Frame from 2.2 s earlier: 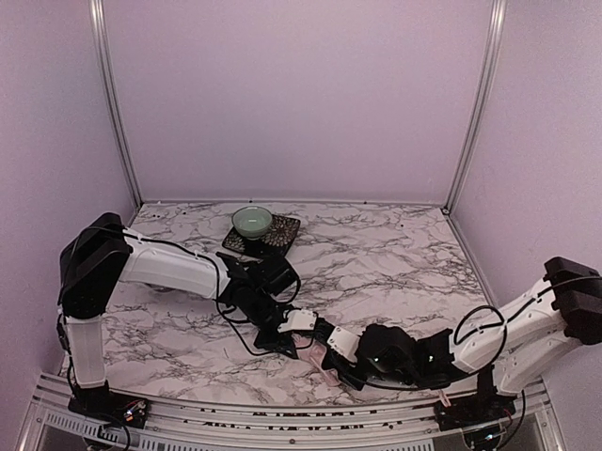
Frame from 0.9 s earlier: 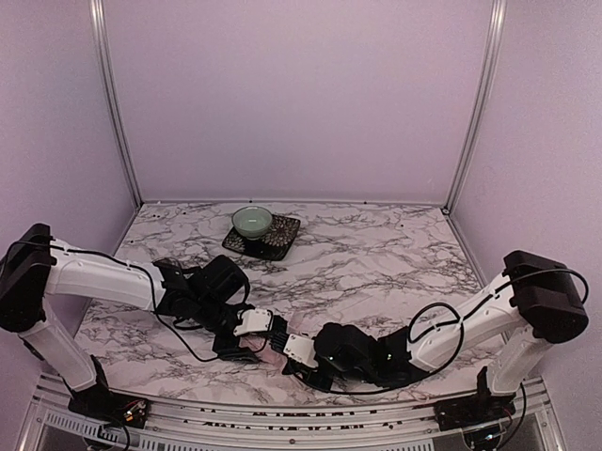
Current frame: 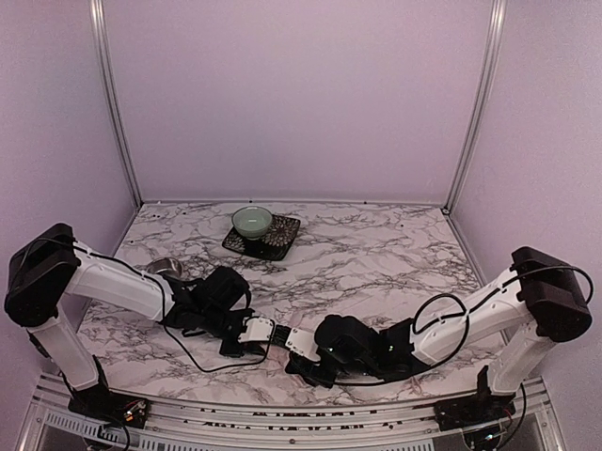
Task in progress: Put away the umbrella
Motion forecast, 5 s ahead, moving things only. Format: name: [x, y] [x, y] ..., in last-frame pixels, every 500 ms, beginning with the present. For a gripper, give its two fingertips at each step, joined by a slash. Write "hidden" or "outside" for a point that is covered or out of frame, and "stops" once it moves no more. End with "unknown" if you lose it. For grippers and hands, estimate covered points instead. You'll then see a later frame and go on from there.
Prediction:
pink and black folding umbrella: [310, 359] [324, 369] [325, 375] [325, 375] [327, 374] [329, 367] [334, 358] [344, 343] [343, 347] [340, 349] [338, 349]
robot's left gripper: [268, 345]/[267, 352] [277, 353]/[273, 362] [281, 359]/[276, 368] [281, 359]/[276, 368] [282, 360]/[277, 370] [283, 357]/[279, 367] [297, 344]/[295, 354] [298, 346]/[298, 353] [294, 354]/[294, 359] stops
robot's right gripper: [294, 363]/[300, 349] [316, 335]/[328, 306] [335, 319]/[347, 319] [323, 327]/[332, 331] [317, 334]/[317, 334] [309, 307]/[309, 307] [314, 293]/[314, 293] [326, 307]/[326, 307] [312, 337]/[312, 337] [300, 340]/[300, 340] [301, 355]/[301, 355]

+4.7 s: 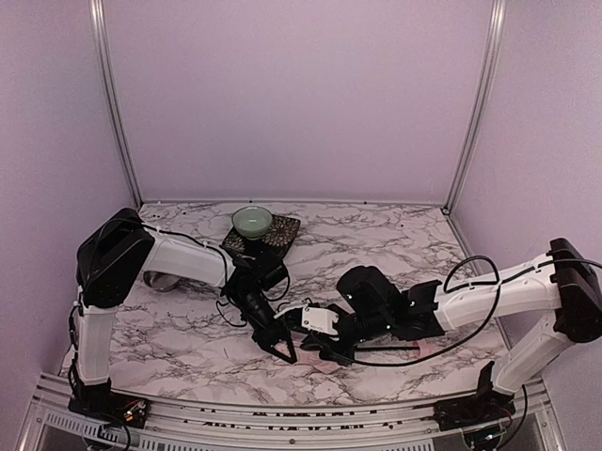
pink and black folding umbrella: [339, 349] [337, 349] [337, 346] [338, 349] [336, 358] [335, 364] stops
robot's left gripper: [292, 356]/[293, 359] [291, 356]/[292, 359] [288, 349]/[289, 353] [284, 351]/[285, 356] [283, 354]/[282, 364] stops
robot's right gripper: [301, 349]/[301, 349] [301, 356]/[301, 355] [312, 370]/[311, 363] [332, 295]/[337, 283] [326, 305]/[341, 299] [309, 318]/[321, 319] [299, 321]/[306, 322] [310, 306]/[317, 306] [299, 327]/[306, 325] [297, 327]/[297, 327] [294, 321]/[295, 322]

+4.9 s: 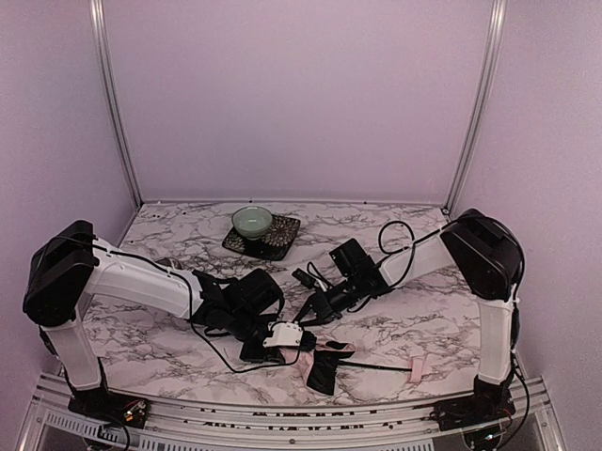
pink and black folding umbrella: [335, 365] [335, 365] [334, 359] [333, 343] [333, 332] [332, 348] [332, 352] [325, 310] [318, 262] [305, 198] [310, 179]
robot's left gripper: [284, 353]/[282, 362] [284, 353]/[282, 362] [284, 353]/[282, 362] [286, 340]/[284, 350] [282, 329]/[281, 339] [282, 342]/[280, 352] [282, 345]/[281, 354] [273, 322]/[275, 330] [267, 278]/[272, 285] [262, 208]/[269, 215] [264, 193]/[270, 201]
robot's right gripper: [295, 323]/[296, 324] [290, 321]/[293, 322] [287, 321]/[287, 321] [313, 305]/[313, 305] [322, 305]/[323, 305] [325, 296]/[330, 296] [325, 276]/[333, 274] [337, 256]/[345, 252] [339, 255]/[344, 249] [319, 265]/[325, 254] [298, 268]/[307, 248]

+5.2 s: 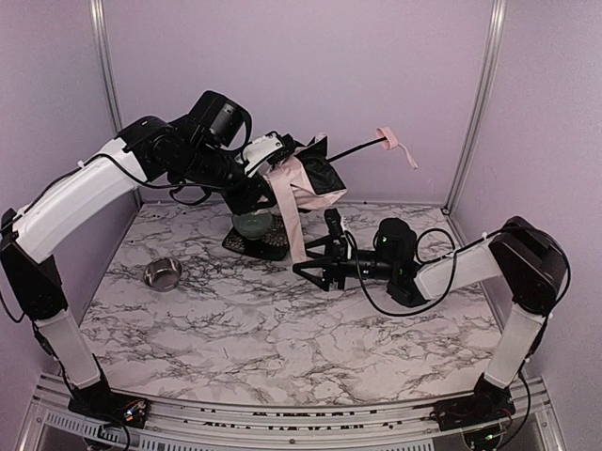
pink and black folding umbrella: [314, 175] [315, 174] [312, 167] [324, 184] [340, 238] [348, 285] [342, 339] [342, 354] [343, 354] [337, 351] [337, 346]
robot's left gripper: [266, 193]/[272, 201] [267, 193]/[274, 200] [267, 188]/[273, 196] [274, 198]/[279, 205] [266, 247]/[263, 259] [283, 277]/[279, 289] [285, 333]/[279, 342] [285, 342]/[279, 350] [285, 351]/[282, 357] [282, 352]/[281, 357] [280, 349]/[280, 354]
robot's right gripper: [295, 267]/[300, 250] [292, 257]/[293, 249] [290, 258]/[290, 258] [323, 261]/[323, 261] [334, 205]/[334, 205] [327, 212]/[327, 211] [308, 289]/[308, 289] [293, 318]/[293, 317] [291, 337]/[290, 336] [292, 346]/[292, 346] [290, 361]/[287, 353]

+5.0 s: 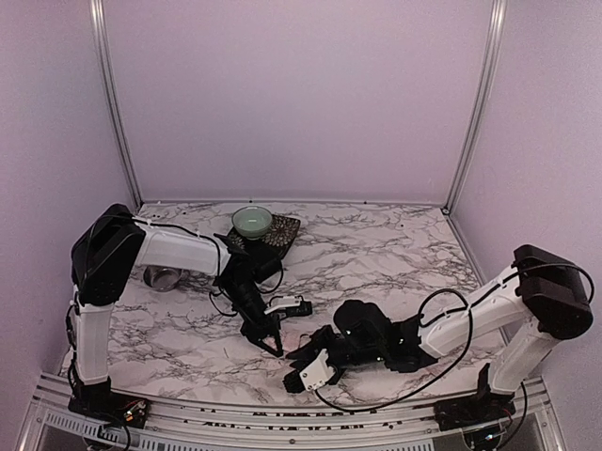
pink and black folding umbrella: [337, 346] [337, 342] [337, 338] [337, 337] [337, 336] [336, 335] [335, 333] [333, 331] stops
robot's left gripper: [280, 348]/[279, 353] [278, 342]/[278, 348] [281, 339]/[281, 344] [281, 339]/[281, 344] [281, 339]/[282, 344] [284, 339]/[284, 344] [282, 336]/[283, 341] [282, 333]/[283, 339] [274, 315]/[275, 339] [253, 277]/[262, 316] [171, 244]/[205, 267]
robot's right gripper: [291, 364]/[288, 356] [298, 351]/[297, 340] [291, 337]/[293, 320] [293, 332]/[293, 314] [296, 330]/[296, 329] [292, 338]/[292, 338] [295, 346]/[295, 340] [312, 343]/[311, 335] [314, 301]/[321, 278] [295, 258]/[312, 216] [278, 346]/[282, 312]

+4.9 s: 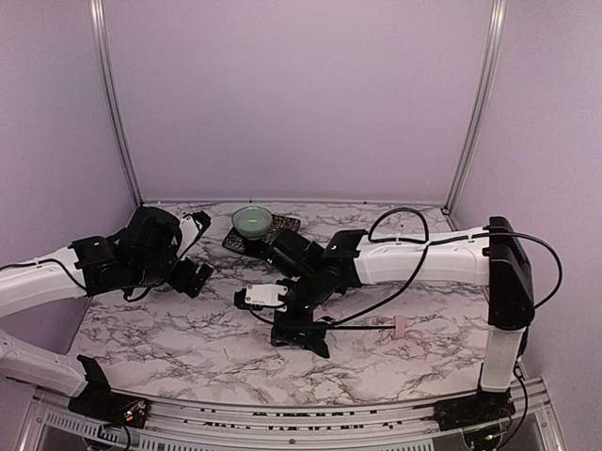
pink and black folding umbrella: [330, 328] [330, 328] [325, 326] [260, 217] [291, 284] [299, 292] [338, 253] [374, 283] [378, 301] stops
robot's left gripper: [178, 246]/[211, 271] [165, 250]/[198, 274] [171, 253]/[202, 279] [165, 249]/[198, 275] [166, 251]/[198, 277] [168, 253]/[199, 280] [169, 255]/[200, 281] [170, 255]/[201, 282] [171, 257]/[202, 283] [174, 259]/[204, 287] [177, 261]/[206, 289]
robot's right gripper: [275, 343]/[279, 308] [283, 340]/[286, 315] [278, 326]/[279, 316] [237, 191]/[247, 179] [284, 275]/[294, 267] [290, 293]/[300, 285] [313, 229]/[324, 223] [383, 258]/[392, 252] [348, 303]/[368, 276] [326, 289]/[354, 274] [376, 306]/[392, 302]

